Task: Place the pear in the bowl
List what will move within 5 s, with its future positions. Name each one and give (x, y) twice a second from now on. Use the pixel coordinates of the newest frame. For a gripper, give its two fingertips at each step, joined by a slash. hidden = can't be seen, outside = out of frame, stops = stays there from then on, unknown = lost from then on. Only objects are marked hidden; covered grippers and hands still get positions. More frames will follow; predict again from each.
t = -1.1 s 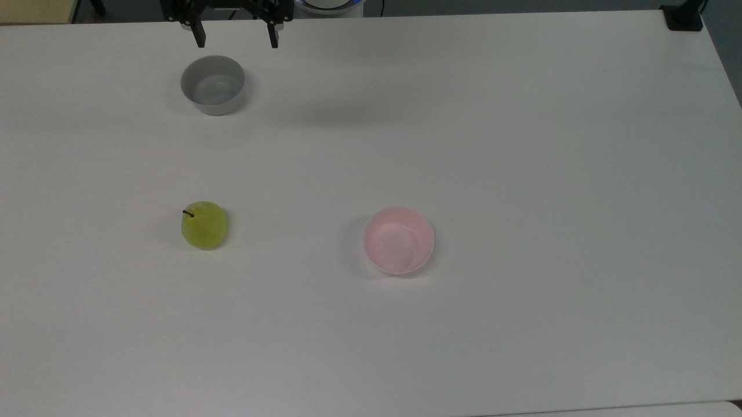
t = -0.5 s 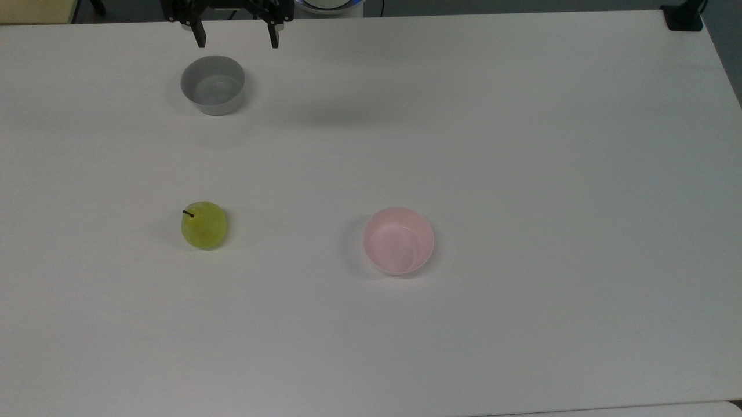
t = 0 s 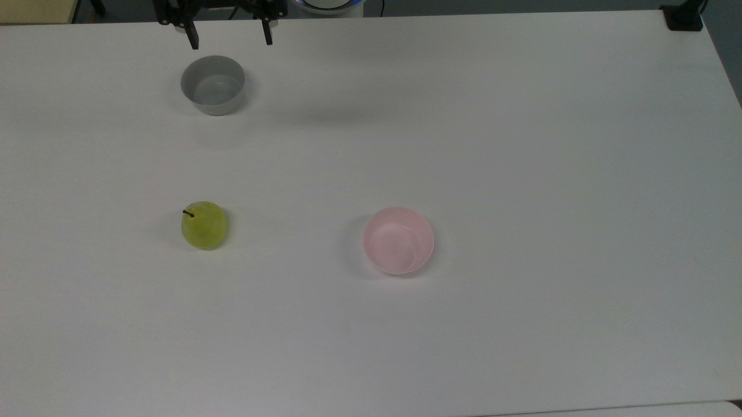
green pear: (205, 226) (205, 226) (205, 226) (205, 226) (205, 226) (204, 226) (198, 225) (196, 220) (197, 156) (230, 106) (270, 69)
gripper: (200, 44)/(266, 41) (169, 65)/(234, 52) (151, 134)/(214, 126) (156, 176)/(216, 175) (160, 205)/(217, 205) (166, 220)/(216, 220) (177, 223)/(206, 223) (175, 217)/(204, 217) (174, 153)/(206, 153) (205, 85)/(239, 85) (242, 53)/(276, 53)

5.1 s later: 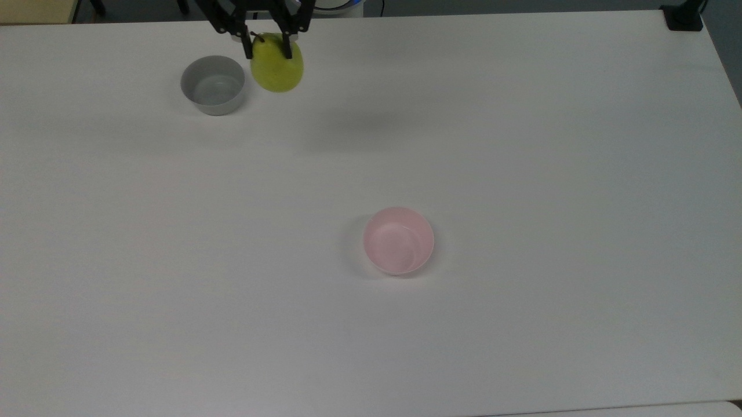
green pear: (277, 63) (311, 98) (374, 174) (392, 208) (397, 229) (401, 241) stops
gripper: (250, 54)/(285, 53) (285, 91)/(320, 89) (353, 165)/(385, 163) (380, 209)/(410, 207) (382, 225)/(411, 224) (386, 235)/(416, 234) (374, 232)/(430, 230) (355, 199)/(415, 198) (296, 106)/(359, 112) (245, 29)/(307, 39) (214, 22)/(277, 24)

